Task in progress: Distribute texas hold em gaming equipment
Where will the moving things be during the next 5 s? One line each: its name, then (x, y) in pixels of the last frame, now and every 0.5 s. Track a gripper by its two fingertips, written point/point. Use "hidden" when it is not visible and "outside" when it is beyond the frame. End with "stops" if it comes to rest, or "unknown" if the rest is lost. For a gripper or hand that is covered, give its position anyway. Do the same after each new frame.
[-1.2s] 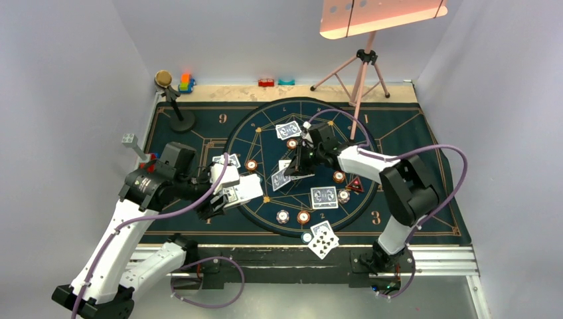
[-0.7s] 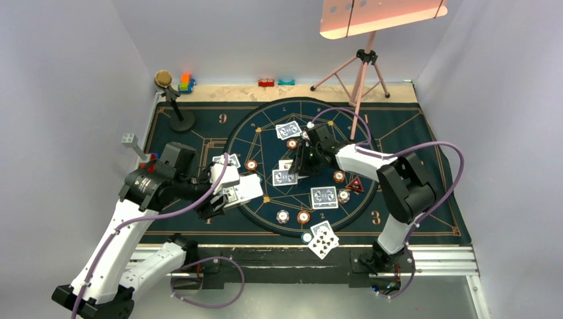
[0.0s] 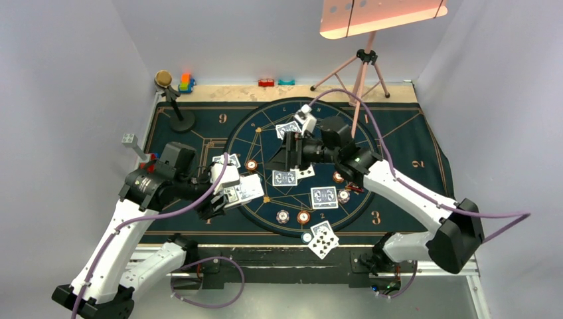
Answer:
blue-backed playing card: (249, 187) (249, 187) (249, 184) (252, 181) (263, 173) (274, 170) (279, 176) (281, 180) (281, 182) (281, 182) hidden
deck of playing cards: (241, 191) (241, 191) (241, 191) (241, 191) (241, 191) (241, 191) (243, 197) (247, 203) (250, 204) (251, 201) (245, 206)
left gripper: (231, 205)/(226, 187) (231, 205)/(226, 187) (231, 205)/(226, 187) (231, 205)/(226, 187) (231, 205)/(226, 187) (231, 206)/(226, 187) (233, 211)/(229, 192) (236, 215)/(234, 195) (239, 214)/(239, 194) stops
right gripper: (267, 165)/(273, 169) (244, 190)/(248, 194) (247, 188)/(250, 191) (255, 183)/(258, 186) (268, 175)/(270, 177) (276, 171)/(278, 173) (278, 176)/(282, 178) (283, 172)/(289, 175) (283, 176)/(291, 181) (273, 195)/(278, 201) (272, 193)/(278, 200)

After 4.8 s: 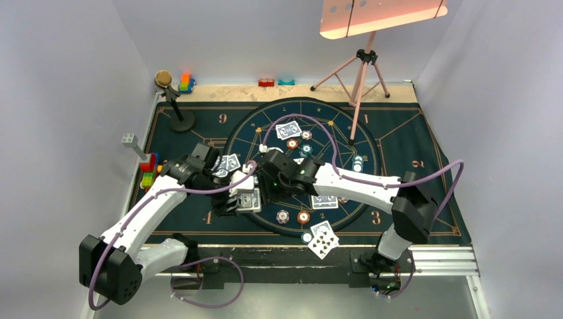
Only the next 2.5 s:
deck of playing cards: (245, 201) (246, 216) (246, 223) stops
left gripper: (240, 211)/(238, 191) (240, 225)/(244, 206) (238, 226)/(242, 208) (219, 191)/(229, 178) (209, 177)/(216, 165) (209, 171)/(213, 158)
right gripper: (262, 196)/(268, 202) (294, 189)/(300, 195) (298, 183)/(304, 190) (333, 164)/(341, 169) (359, 156)/(368, 163) (368, 152)/(377, 159)

